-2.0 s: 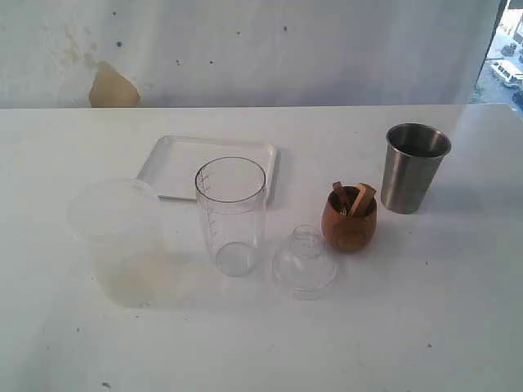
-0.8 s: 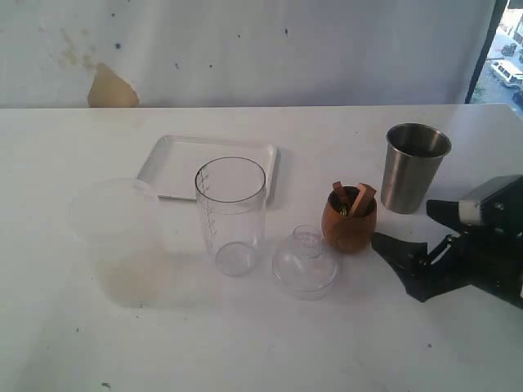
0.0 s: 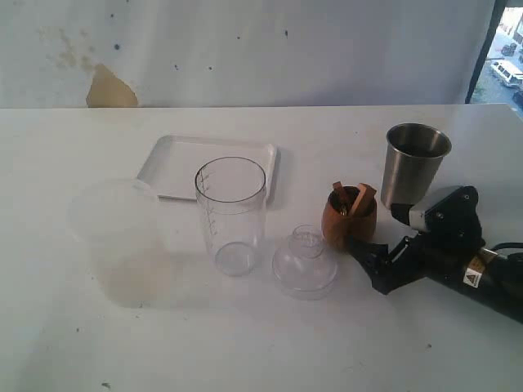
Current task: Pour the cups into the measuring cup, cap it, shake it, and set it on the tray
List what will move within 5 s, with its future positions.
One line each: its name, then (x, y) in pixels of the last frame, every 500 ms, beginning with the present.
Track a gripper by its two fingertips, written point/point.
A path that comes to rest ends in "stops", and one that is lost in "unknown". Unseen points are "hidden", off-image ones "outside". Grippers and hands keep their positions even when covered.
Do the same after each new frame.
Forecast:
brown wooden cup: (349, 220) (351, 216) (354, 211) (351, 208) (350, 206) (352, 194) (353, 165) (333, 125) (294, 106) (292, 101) (287, 105)
brown sticks and gold coins: (352, 203) (355, 200) (358, 196) (355, 193) (354, 191) (355, 179) (358, 150) (340, 110) (294, 91) (290, 87) (283, 91)
robot's right gripper: (348, 242)/(390, 211) (328, 231)/(367, 202) (323, 223)/(361, 197) (314, 224)/(352, 198) (315, 217)/(354, 192) (320, 213)/(353, 193) (319, 195)/(353, 173) (285, 138)/(323, 113) (264, 127)/(301, 103) (262, 120)/(299, 98) (260, 130)/(292, 97)

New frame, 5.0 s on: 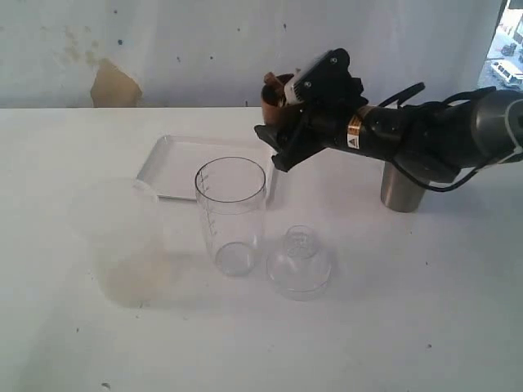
brown wooden cup: (287, 105) (279, 109) (276, 108) (273, 106) (270, 103) (266, 103) (260, 104) (256, 108) (253, 112) (252, 117) (250, 119)
brown sticks and gold coins: (283, 91) (270, 99) (266, 103) (264, 111) (261, 118) (258, 120) (253, 123) (248, 127) (247, 133) (247, 138) (246, 142)
robot's right gripper: (260, 130)/(292, 97) (255, 136)/(282, 97) (256, 137)/(280, 93) (256, 135)/(273, 84) (257, 138)/(269, 85) (257, 133)/(266, 78) (246, 137)/(253, 81) (245, 138)/(248, 82) (248, 140)/(244, 85) (251, 140)/(242, 86) (249, 139)/(236, 88)

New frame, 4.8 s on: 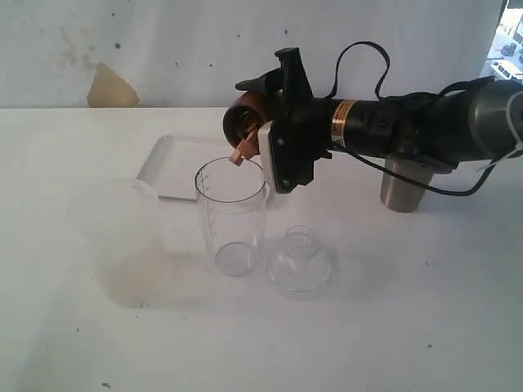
brown wooden cup: (252, 118) (248, 120) (245, 121) (244, 125) (241, 131) (240, 131) (236, 127) (234, 132) (234, 133) (234, 133) (230, 129)
brown sticks and gold coins: (247, 140) (244, 145) (242, 149) (243, 153) (230, 170) (233, 230) (232, 241) stops
robot's right gripper: (252, 139)/(242, 87) (248, 136)/(233, 87) (250, 132)/(230, 86) (249, 131)/(225, 89) (246, 132)/(219, 94) (246, 132)/(218, 94) (239, 128)/(206, 95) (241, 127)/(204, 98) (242, 127)/(204, 99) (241, 127)/(203, 99) (237, 124)/(200, 93)

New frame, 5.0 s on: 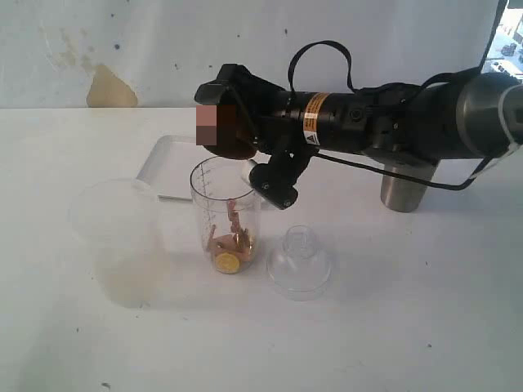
brown wooden cup: (230, 129) (223, 106) (217, 95) (259, 49) hidden hidden hidden hidden (507, 181) (507, 188) (506, 190)
robot's right gripper: (237, 124)/(200, 93) (231, 108)/(203, 64) (219, 107)/(207, 51) (231, 83)/(258, 29) (295, 63)/(340, 44) (386, 3)/outside (476, 47)/outside (497, 128)/outside (475, 185)/outside (475, 189)/outside (474, 189)/outside

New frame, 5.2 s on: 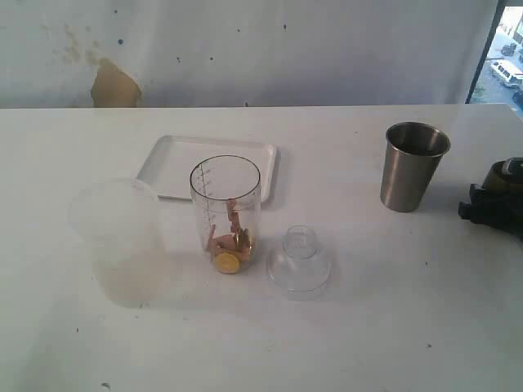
brown wooden cup: (506, 190) (507, 194) (507, 194) (507, 194) (507, 194) (507, 194) (507, 194) (507, 194) (510, 195) (521, 196) (519, 188)
robot's right gripper: (473, 190)/outside (470, 191)/outside (470, 193)/outside (489, 162)/outside (509, 115)/outside outside outside outside outside (480, 204)/outside (474, 164)/outside

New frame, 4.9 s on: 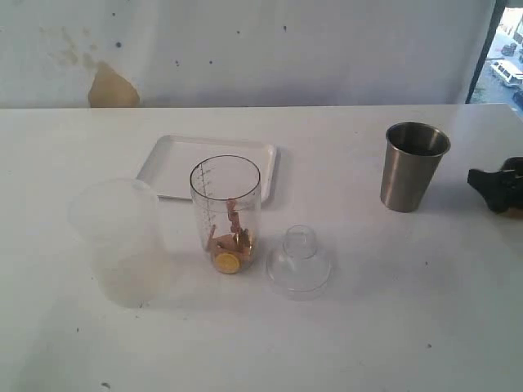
brown wooden cup: (519, 188) (517, 188) (515, 187) (515, 187) (517, 186) (520, 185) (500, 189) (445, 199) (394, 211) (380, 218) (382, 219)
robot's right gripper: (472, 173)/outside (516, 149)/outside (497, 206)/outside (493, 207)/outside (489, 196)/outside (489, 177)/outside (485, 186)/outside (455, 207)/(498, 203) (348, 229)/(380, 209) (350, 232)/(383, 212) (344, 231)/(388, 205)

